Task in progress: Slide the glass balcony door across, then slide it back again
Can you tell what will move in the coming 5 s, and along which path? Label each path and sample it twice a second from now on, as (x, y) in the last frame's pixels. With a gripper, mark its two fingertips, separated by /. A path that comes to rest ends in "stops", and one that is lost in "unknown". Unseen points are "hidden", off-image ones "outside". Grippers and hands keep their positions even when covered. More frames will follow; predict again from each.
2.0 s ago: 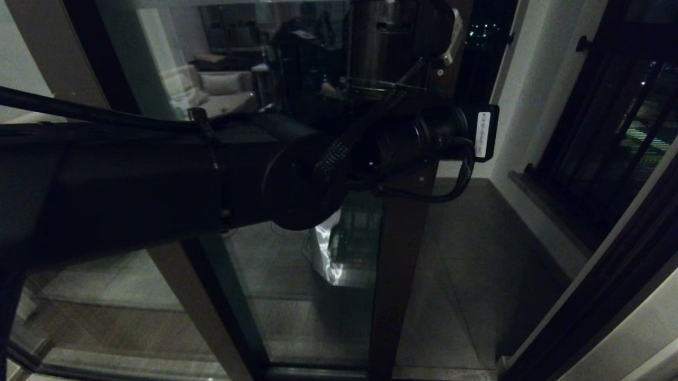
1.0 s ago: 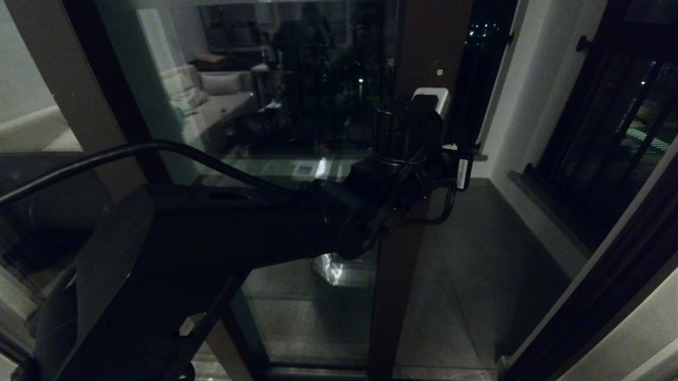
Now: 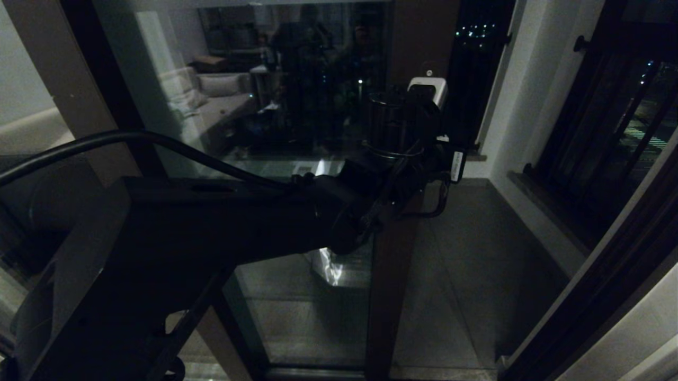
sliding glass door: (296, 180) (286, 180) (282, 180) (280, 180) (278, 180) (278, 180) (276, 180) (271, 180) (262, 180) (253, 180) (249, 180)
robot's left gripper: (426, 120)/(428, 120) (414, 113)/(416, 113) (426, 101)/(428, 101) (435, 89)/(438, 89) (435, 94)/(437, 94) (415, 102)/(417, 102) (404, 103)/(406, 103) (387, 103)/(389, 103) (370, 105)/(372, 105) (349, 102)/(351, 102) (321, 110)/(323, 110)

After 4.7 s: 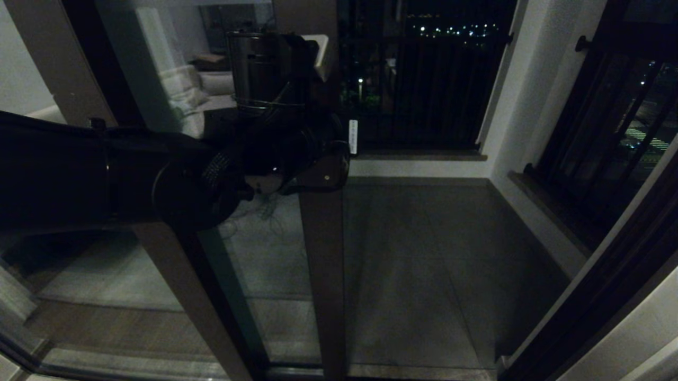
sliding glass door: (250, 180) (248, 180) (246, 180) (246, 180) (246, 180) (245, 180) (243, 180) (238, 180) (223, 180) (216, 180) (210, 180)
robot's left gripper: (342, 107)/(344, 107) (312, 110)/(314, 110) (313, 103)/(315, 103) (356, 99)/(358, 99) (365, 80)/(367, 80) (349, 113)/(351, 113) (333, 112)/(334, 112) (315, 113)/(317, 113) (296, 115)/(298, 115) (283, 113)/(285, 113) (265, 111)/(267, 111)

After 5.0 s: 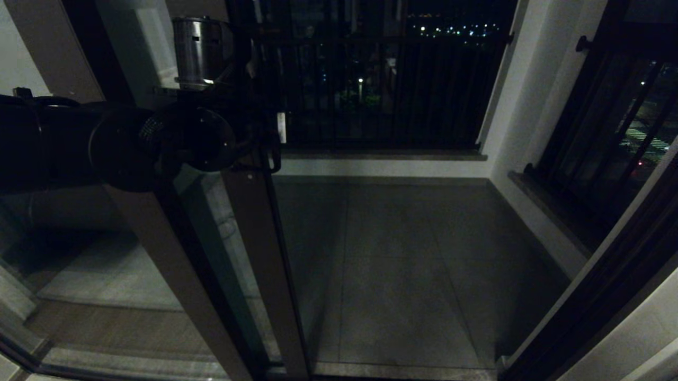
sliding glass door: (210, 180) (208, 180) (204, 180) (200, 180) (196, 180) (193, 180) (190, 180) (187, 180) stops
robot's left gripper: (265, 111)/(267, 111) (256, 116)/(258, 116) (247, 117)/(249, 117) (238, 118)/(240, 118) (232, 121)/(234, 121) (223, 121)/(225, 121) (216, 122)/(218, 122) (212, 124)/(213, 123) (205, 125)/(207, 125) (201, 127)/(203, 127) (196, 125)/(198, 125)

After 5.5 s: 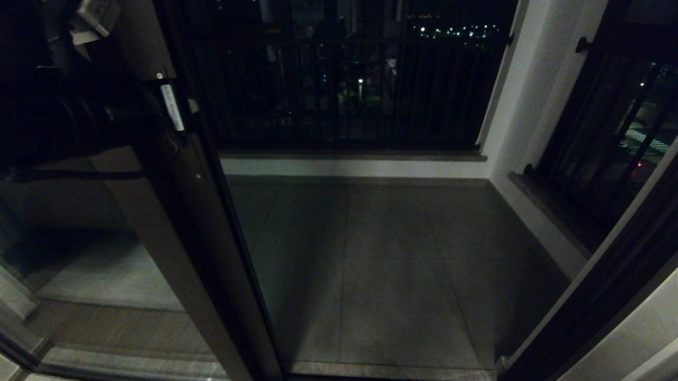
robot's left gripper: (200, 91)/(202, 91) (141, 123)/(143, 122) (144, 122)/(153, 121) (157, 113)/(198, 105) (153, 106)/(188, 94) (168, 115)/(200, 104) (173, 114)/(209, 106) (179, 115)/(214, 110) (186, 116)/(222, 111) (190, 116)/(227, 112) (197, 115)/(233, 111)

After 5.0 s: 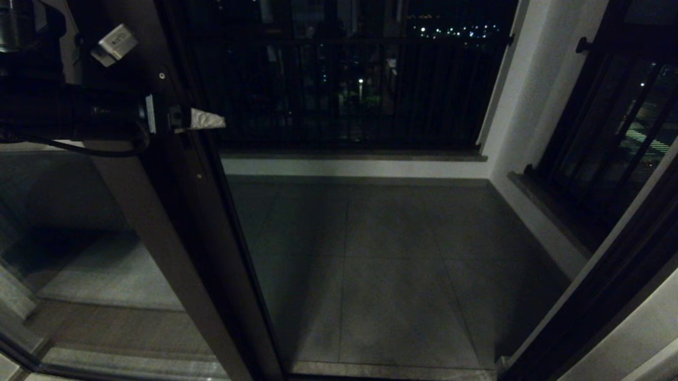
sliding glass door: (184, 180) (186, 180) (190, 180) (193, 180) (197, 180) (202, 180) (206, 180) stops
robot's left gripper: (197, 115)/(233, 111) (206, 115)/(243, 112) (211, 115)/(248, 112) (219, 113)/(256, 110) (228, 113)/(265, 111) (235, 114)/(274, 113) (244, 112)/(285, 113) (250, 107)/(294, 109) (258, 108)/(302, 110) (254, 115)/(298, 119) (251, 114)/(296, 117)

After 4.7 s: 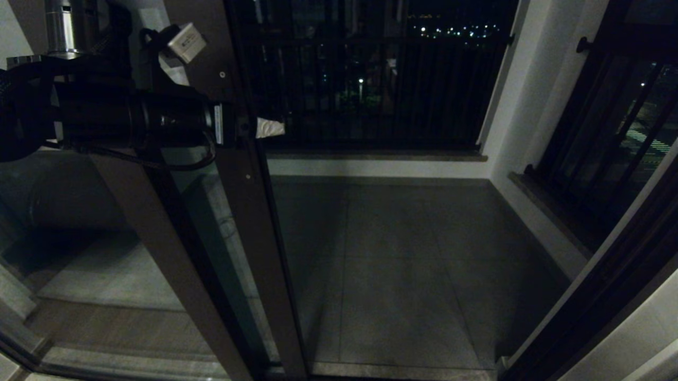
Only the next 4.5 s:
sliding glass door: (209, 180) (209, 180) (210, 180) (213, 180) (218, 180) (222, 180) (224, 180) stops
robot's left gripper: (251, 114)/(295, 118) (252, 112)/(297, 115) (259, 113)/(304, 117) (265, 113)/(310, 117) (272, 113)/(317, 117) (281, 113)/(326, 117) (289, 116)/(335, 122) (295, 119)/(344, 126) stops

